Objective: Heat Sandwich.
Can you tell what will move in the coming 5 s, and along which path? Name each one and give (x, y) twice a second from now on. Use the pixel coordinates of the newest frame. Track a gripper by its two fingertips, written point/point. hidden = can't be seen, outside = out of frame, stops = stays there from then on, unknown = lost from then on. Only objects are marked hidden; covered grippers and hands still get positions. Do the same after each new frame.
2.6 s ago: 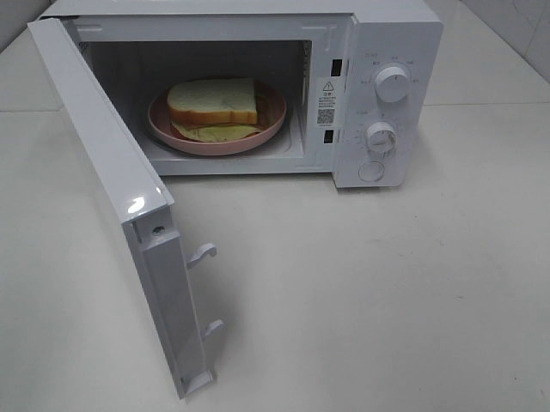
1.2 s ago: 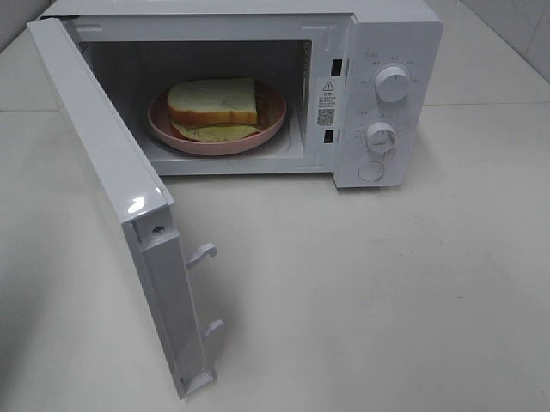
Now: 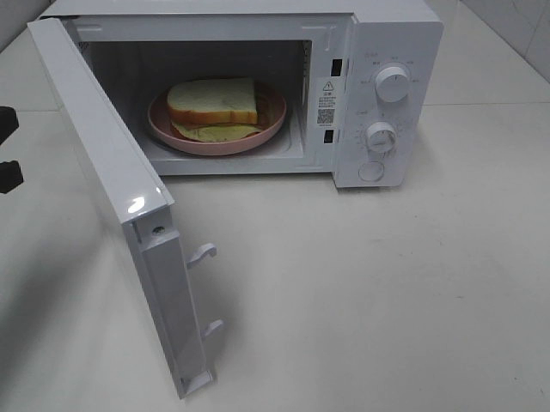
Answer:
white microwave door: (119, 197) (119, 197) (162, 170) (197, 136) (204, 117) (205, 111) (204, 107) stops
left gripper: (14, 112)/(17, 124) (60, 131)/(64, 142) (109, 128)/(111, 138) (176, 107)/(178, 118) (239, 83)/(241, 94) (283, 63)/(286, 73) (310, 50)/(313, 60) (324, 45)/(327, 56) (315, 52)/(318, 62) (291, 69)/(294, 79) (242, 109)/(255, 129)

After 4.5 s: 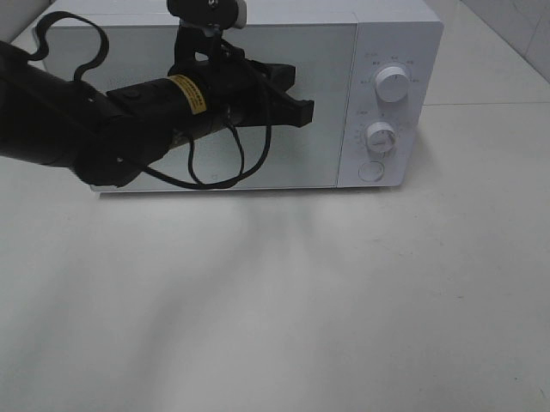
left gripper: (291, 69)/(294, 79) (242, 109)/(255, 129) (192, 149)/(217, 179) (56, 135)/(82, 175) outside outside outside outside outside outside outside

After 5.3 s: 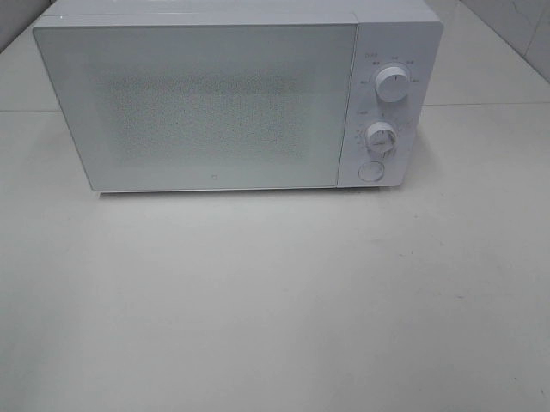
right gripper: outside outside outside outside (545, 113)/(548, 103) (503, 109)/(533, 89) (480, 119)/(533, 103) (464, 132)/(538, 124) (430, 156)/(507, 150) (413, 176)/(487, 174) (406, 178)/(478, 179)

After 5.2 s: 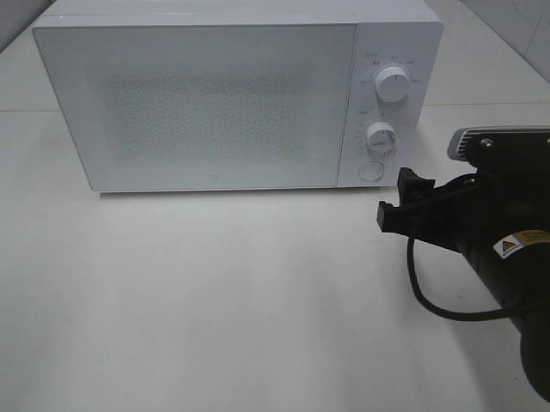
right gripper: (402, 174)/(474, 176) (377, 157)/(437, 158) (362, 145)/(418, 146) (349, 133)/(401, 134) (357, 134)/(398, 135) (367, 135)/(394, 136) (368, 133)/(393, 140) (371, 129)/(391, 145) (378, 126)/(384, 149) (383, 124)/(380, 151) (386, 124)/(379, 151)

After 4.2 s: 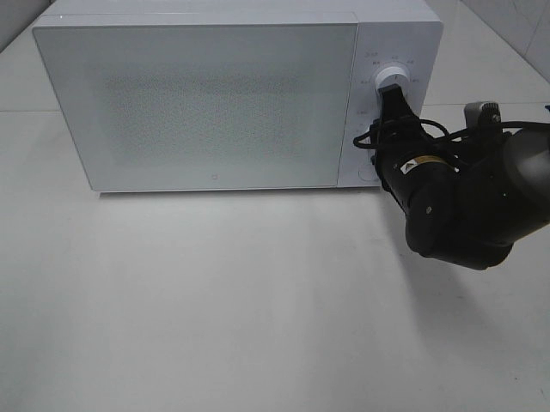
right gripper: (382, 124)/(381, 150) (384, 124)/(380, 151) (387, 123)/(378, 151) (389, 123)/(377, 152) (391, 112)/(376, 168) (387, 105)/(376, 185) (377, 121)/(389, 187) (367, 146)/(409, 183) (389, 182)/(440, 192) (456, 200)/(503, 201) outside

